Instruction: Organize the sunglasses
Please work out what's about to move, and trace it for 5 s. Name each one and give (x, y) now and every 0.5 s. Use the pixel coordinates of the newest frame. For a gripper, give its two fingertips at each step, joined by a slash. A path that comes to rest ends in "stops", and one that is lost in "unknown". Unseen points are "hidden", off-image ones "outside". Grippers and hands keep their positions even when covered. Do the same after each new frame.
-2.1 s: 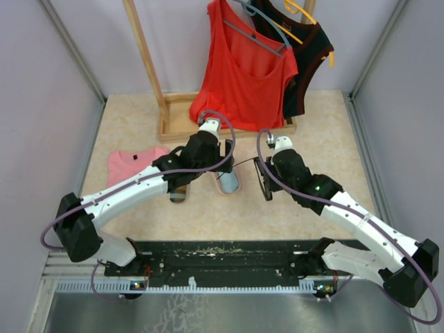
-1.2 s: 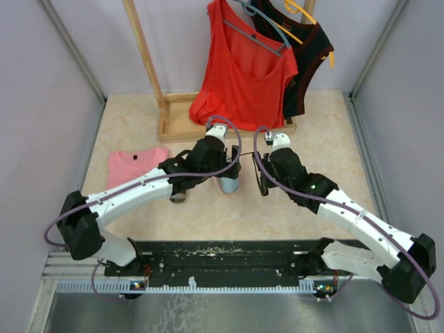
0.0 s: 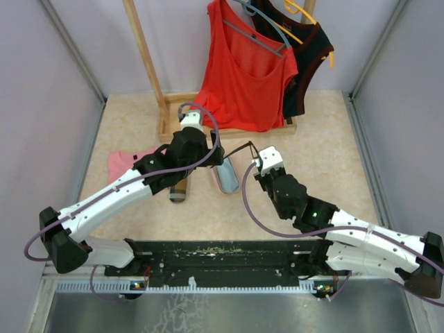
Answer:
dark sunglasses: (255, 157) (250, 159) (247, 160) (252, 158) (253, 156) (246, 155) (242, 154) (248, 154) (254, 154) (235, 166) (225, 171)
robot's left gripper: (199, 150)/(222, 150) (202, 153)/(224, 153) (207, 155)/(229, 154) (204, 154)/(225, 155) (207, 155)/(228, 156) (212, 160)/(232, 161) (215, 162)/(235, 163) (215, 162)/(235, 163) (192, 169)/(211, 167) (195, 176)/(210, 171) (187, 178)/(203, 173)
robot's right gripper: (262, 161)/(263, 161) (258, 162)/(259, 162) (257, 163)/(258, 163) (263, 162)/(264, 161) (261, 157)/(262, 157) (253, 155)/(254, 154) (246, 155)/(246, 155) (243, 156)/(244, 156) (259, 153)/(260, 153) (234, 165)/(234, 165) (226, 169)/(226, 169)

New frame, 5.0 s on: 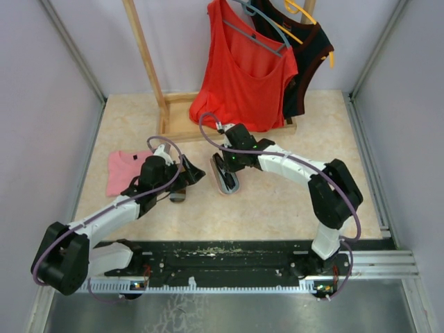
dark sunglasses: (225, 171) (226, 173) (227, 174) (229, 173) (232, 172) (237, 176) (239, 177) stops
pink glasses case: (225, 176) (225, 176) (225, 176) (226, 175) (230, 175) (235, 176) (238, 177) stops
robot's left gripper: (187, 178)/(203, 172) (185, 179)/(200, 171) (186, 178)/(202, 171) (190, 176)/(206, 169) (197, 172)/(213, 166) (211, 175)/(226, 169) (219, 178)/(232, 173) (224, 179)/(235, 174) stops
robot's right gripper: (226, 169)/(226, 169) (226, 171)/(226, 171) (228, 172)/(228, 172) (230, 171)/(231, 171) (233, 171)/(233, 170) (238, 175)/(239, 175) (241, 176)/(242, 177) (240, 176)/(242, 176) (240, 176)/(242, 176) (242, 175)/(247, 176) (251, 169)/(255, 169)

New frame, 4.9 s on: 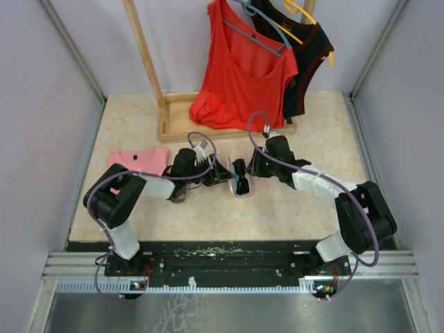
robot's left gripper: (227, 179)/(234, 176) (227, 181)/(234, 177) (227, 179)/(236, 176) (229, 179)/(239, 177) (232, 176)/(238, 175) (231, 178)/(237, 176) (233, 175)/(238, 173) (236, 175)/(241, 173) (230, 175)/(237, 174) (197, 152)/(213, 153) (161, 163)/(184, 164)
robot's right gripper: (247, 170)/(252, 171) (253, 172)/(255, 172) (249, 175)/(251, 175) (249, 178)/(251, 178) (248, 179)/(249, 179) (248, 178)/(249, 178) (248, 178)/(249, 178) (246, 178)/(247, 178) (246, 178)/(247, 178) (256, 155)/(263, 154) (282, 161)/(305, 157)

